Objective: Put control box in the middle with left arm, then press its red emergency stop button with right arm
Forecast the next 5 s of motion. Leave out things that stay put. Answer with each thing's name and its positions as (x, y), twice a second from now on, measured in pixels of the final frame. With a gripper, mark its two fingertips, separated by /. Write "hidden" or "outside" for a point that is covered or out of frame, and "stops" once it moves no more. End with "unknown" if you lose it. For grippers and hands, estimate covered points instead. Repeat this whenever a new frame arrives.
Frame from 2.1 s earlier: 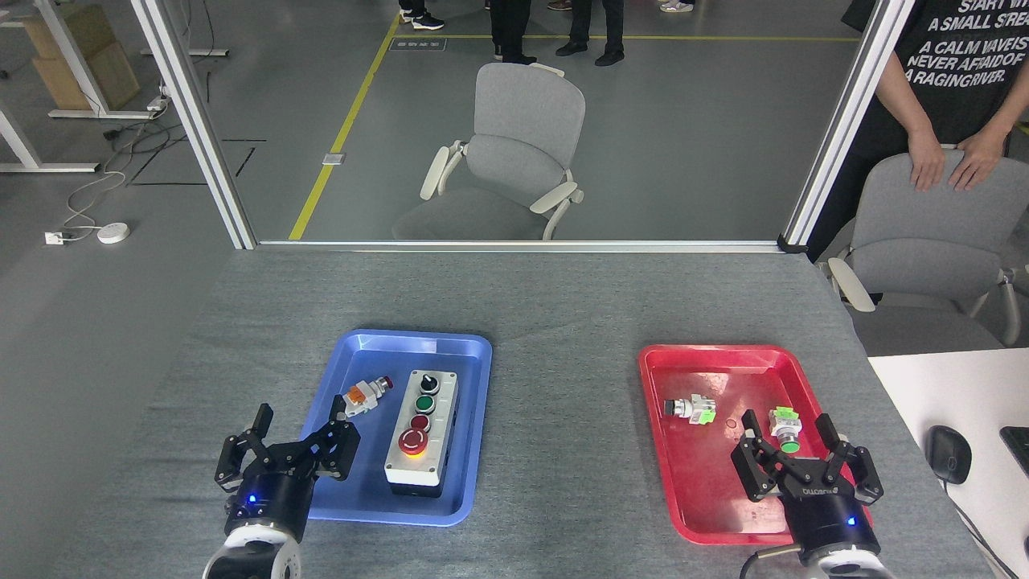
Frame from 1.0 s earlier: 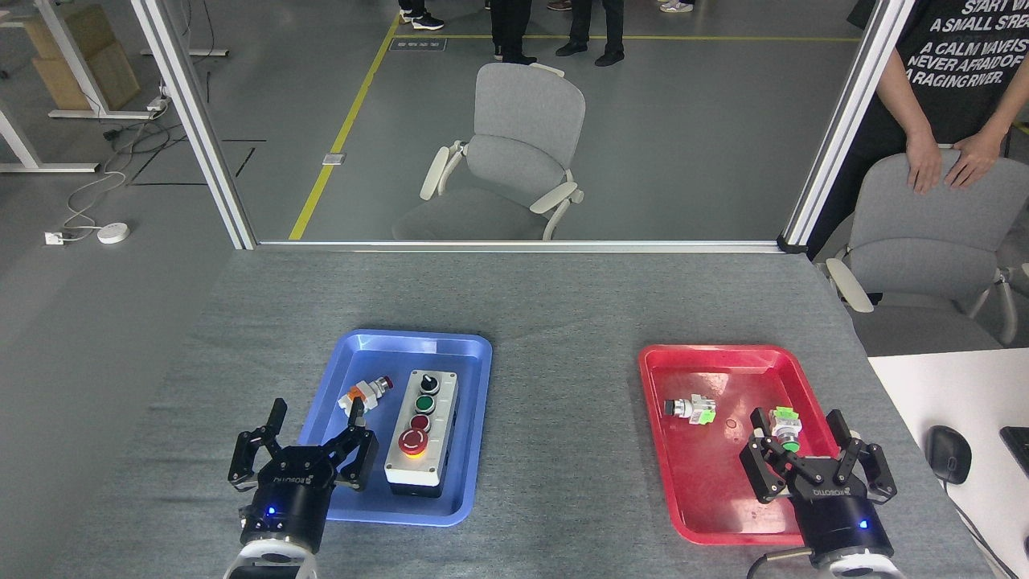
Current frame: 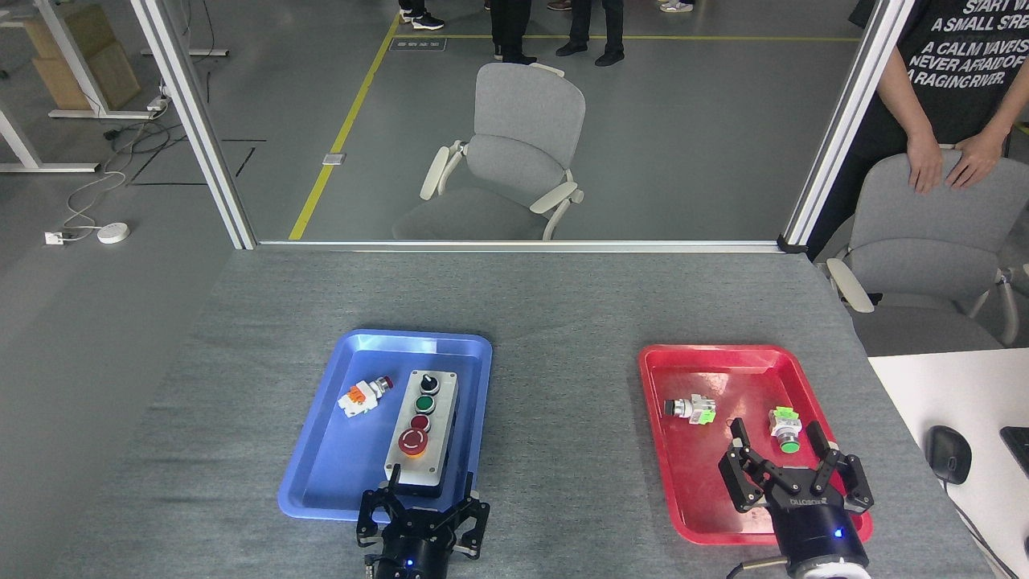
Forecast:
grey control box with buttons: (421, 431) (421, 431) (423, 430) (421, 428) (418, 428) (417, 428) (418, 428) (421, 424) (421, 418) (426, 399) (484, 381)
robot's left gripper: (395, 467)/(461, 471) (386, 460)/(451, 463) (383, 455)/(446, 459) (376, 450)/(439, 453) (369, 447)/(432, 450) (363, 444)/(427, 446) (370, 447)/(432, 449) (379, 440)/(439, 443) (392, 436)/(429, 437) (405, 413)/(405, 413) (465, 389)/(465, 389)
robot's right gripper: (806, 423)/(738, 422) (796, 429)/(729, 428) (786, 427)/(719, 428) (785, 428)/(718, 430) (780, 426)/(714, 429) (786, 433)/(720, 435) stops

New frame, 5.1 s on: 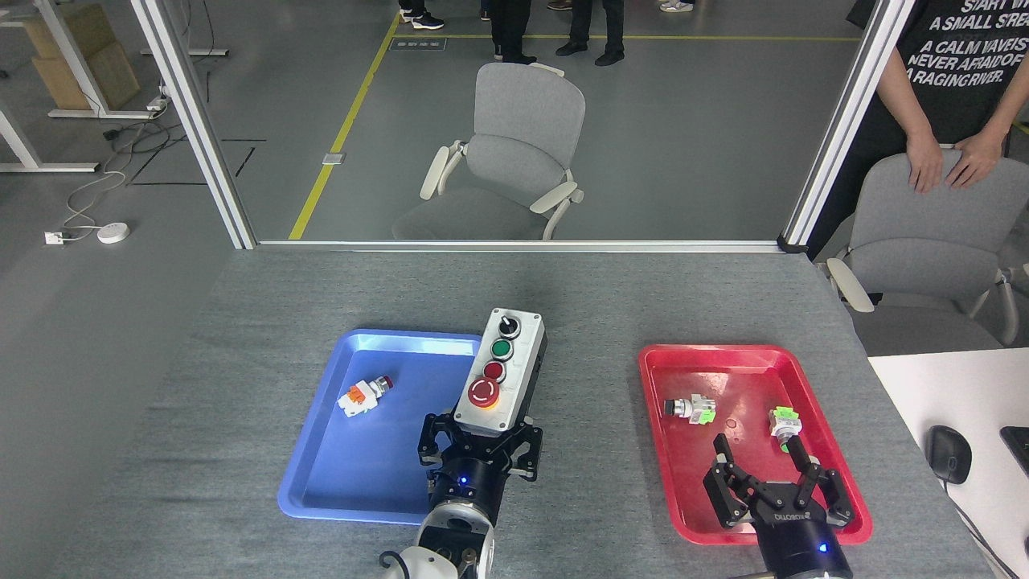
grey control box with buttons: (502, 376) (550, 396) (590, 428) (585, 437) (576, 437) (574, 443) stops
robot's left gripper: (489, 391)/(489, 391) (534, 407)/(534, 407) (576, 442)/(576, 442) (562, 439)/(576, 447) (529, 432)/(581, 458) (546, 432)/(602, 459) (472, 401)/(533, 418) (352, 339)/(416, 338) (310, 341)/(374, 333) (305, 339)/(368, 331) (299, 338)/(363, 329)
robot's right gripper: (786, 438)/(720, 438) (787, 441)/(721, 440) (787, 442)/(722, 441) (787, 442)/(722, 441) (783, 441)/(720, 440) (771, 439)/(718, 438) (714, 438)/(714, 438) (650, 433)/(650, 433) (580, 430)/(580, 430) (556, 447)/(556, 447) (605, 407)/(605, 407)

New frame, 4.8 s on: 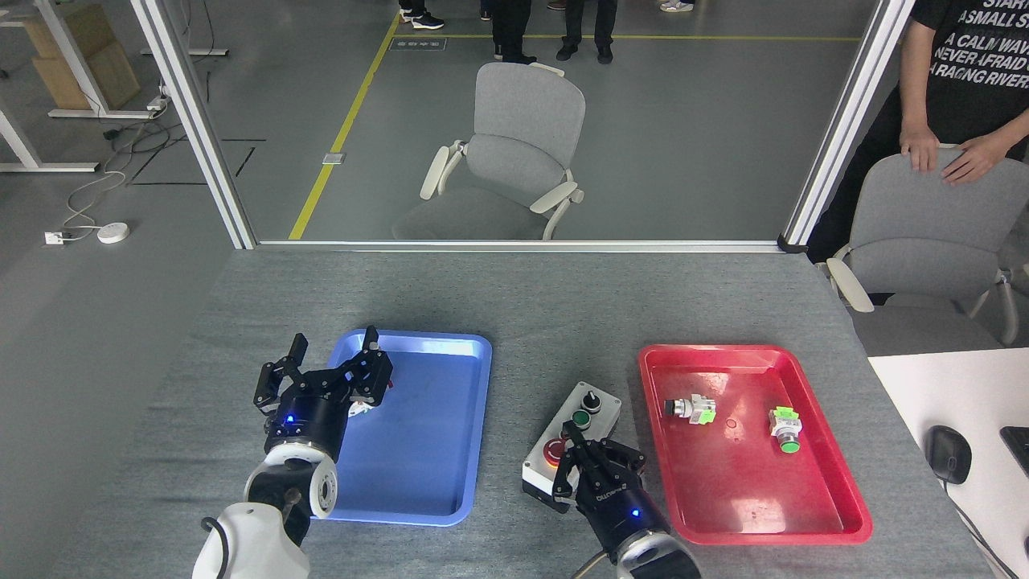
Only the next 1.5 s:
robot's right gripper: (567, 427)/(567, 427) (748, 413)/(693, 421) (871, 416)/(797, 412) (860, 418)/(788, 416)

